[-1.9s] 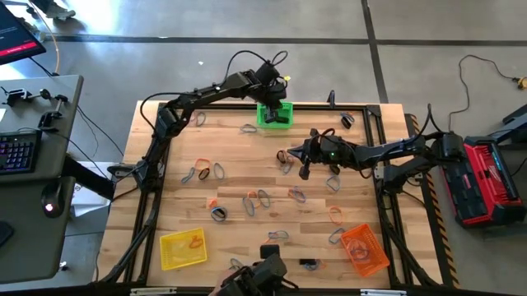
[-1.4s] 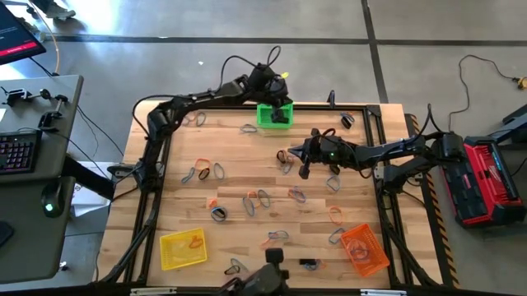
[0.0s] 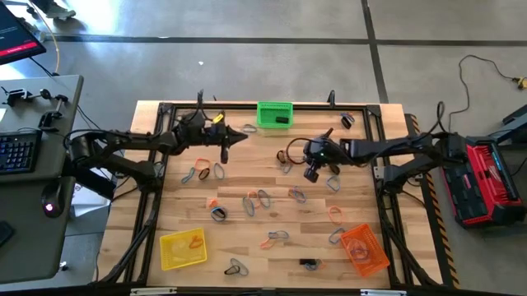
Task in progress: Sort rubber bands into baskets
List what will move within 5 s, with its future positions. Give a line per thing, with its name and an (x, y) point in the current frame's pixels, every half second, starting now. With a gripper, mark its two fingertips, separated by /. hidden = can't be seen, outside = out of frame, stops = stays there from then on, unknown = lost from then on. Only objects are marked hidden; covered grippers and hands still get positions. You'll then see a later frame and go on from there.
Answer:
orange rubber band: hidden hidden (343, 159) (343, 159) (343, 159) hidden hidden hidden (277, 172) (276, 175) (267, 173)
robot's left gripper: (248, 137)/(248, 137) (248, 144)/(248, 144) (248, 144)/(248, 144) (248, 144)/(248, 144) (248, 144)/(248, 144) (249, 146)/(249, 146) (251, 149)/(251, 153) (260, 153)/(260, 159) (277, 161)/(277, 167) (279, 167)/(278, 173) (279, 166)/(279, 166)
robot's right gripper: (304, 159)/(304, 158) (329, 157)/(331, 153) (332, 153)/(338, 149) (333, 159)/(338, 156) (335, 162)/(338, 161) (328, 148)/(328, 148) (297, 145)/(297, 145) (280, 162)/(280, 162) (277, 172)/(277, 172) stops

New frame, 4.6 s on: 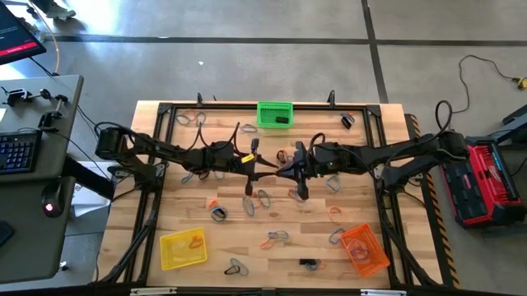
orange rubber band: (276, 176) (264, 172) (253, 168) (226, 186) (197, 217) hidden hidden hidden hidden hidden hidden
robot's left gripper: (279, 168)/(278, 172) (278, 165)/(278, 165) (259, 163)/(259, 163) (226, 181)/(226, 182) (200, 211)/(200, 211) (177, 235)/(177, 235) (179, 241)/(179, 241) (181, 244)/(181, 244) (181, 244)/(181, 244) (182, 241)/(179, 245) (180, 239)/(180, 239)
robot's right gripper: (276, 174)/(276, 174) (277, 172)/(277, 171) (280, 169)/(282, 161) (284, 160)/(284, 160) (284, 160)/(284, 160) (285, 160)/(285, 160) stops

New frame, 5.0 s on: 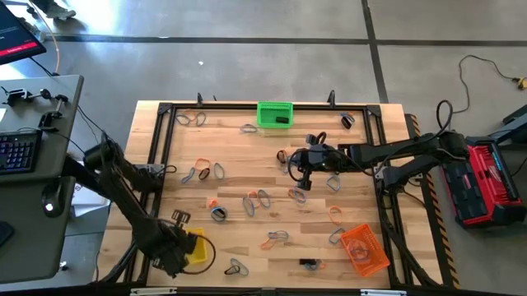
grey rubber band: (249, 206) (249, 206) (249, 206) (249, 206) (249, 206) (249, 206) (249, 206) (252, 194) (255, 170) (263, 159) (268, 158)
robot's left gripper: (180, 239)/(180, 239) (197, 216)/(197, 216) (226, 200)/(226, 200) (232, 191)/(232, 191) (241, 192)/(241, 194) (247, 192)/(247, 197) (247, 197)/(247, 199) (247, 187)/(247, 187) (254, 161)/(254, 161) (260, 152)/(260, 152) (263, 153)/(263, 153)
robot's right gripper: (288, 162)/(288, 162) (288, 162)/(288, 162) (290, 163)/(290, 163) (292, 163)/(292, 163) (291, 163)/(291, 163) (291, 163)/(291, 163) (291, 163)/(291, 163) (291, 163)/(291, 163) (278, 172)/(279, 167) (267, 166)/(270, 160) (269, 159)/(270, 158)

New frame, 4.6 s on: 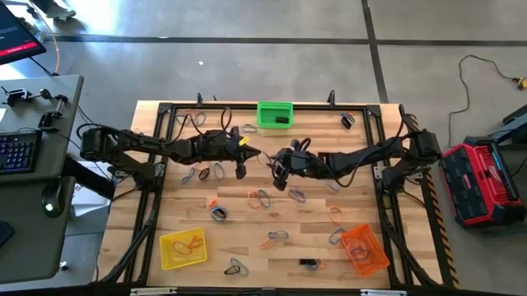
grey rubber band: (265, 158) (268, 158) (278, 163) (303, 182) (337, 221) (357, 245) hidden hidden hidden (360, 247) (360, 247)
robot's left gripper: (261, 152)/(261, 152) (263, 152)/(263, 153) (264, 152)/(265, 159) (263, 151)/(263, 159) (263, 151)/(263, 159) (263, 148)/(264, 157) (263, 149)/(264, 157) (263, 147)/(263, 156) (250, 156)/(250, 159) (229, 182)/(229, 182) (217, 193)/(217, 195)
robot's right gripper: (267, 164)/(270, 158) (269, 159)/(269, 158) (282, 158)/(282, 158) (311, 178)/(311, 178) (345, 217)/(345, 217) (366, 240)/(366, 240) (366, 243)/(366, 242) (366, 247)/(372, 242) (357, 226)/(357, 226) (319, 202)/(319, 202) (303, 187)/(303, 187)

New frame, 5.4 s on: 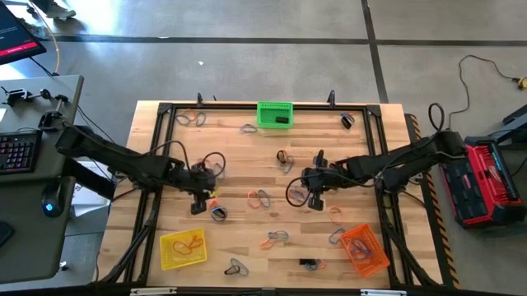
orange rubber band: (213, 203) (213, 203) (214, 204) (209, 204) (194, 217) hidden hidden hidden hidden hidden (186, 247)
robot's left gripper: (214, 191)/(214, 197) (214, 197)/(214, 203) (213, 200)/(213, 204) (213, 200)/(213, 200) (195, 218)/(195, 218) (184, 232)/(184, 232) (186, 241)/(186, 241) (185, 244)/(185, 244) (184, 244)/(182, 246) (183, 228)/(181, 232) (200, 202)/(200, 202)

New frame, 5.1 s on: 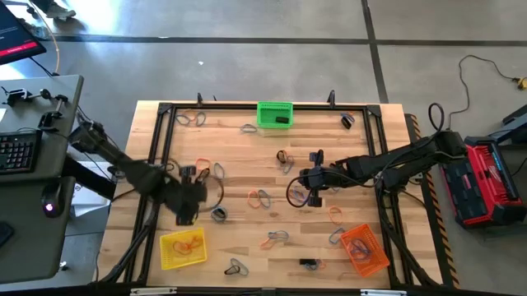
grey rubber band: (219, 171) (219, 171) (219, 171) (219, 171) (219, 171) (219, 171) (219, 171) (219, 171) (219, 171) (227, 166) (241, 158)
robot's left gripper: (202, 195)/(202, 195) (206, 170)/(206, 170) (202, 155)/(202, 155) (201, 152)/(202, 155) (201, 154)/(202, 158) (201, 154)/(202, 158) (205, 150)/(206, 154) (216, 160)/(216, 164) (217, 158)/(218, 162) (215, 162)/(216, 165) (235, 150)/(235, 150)

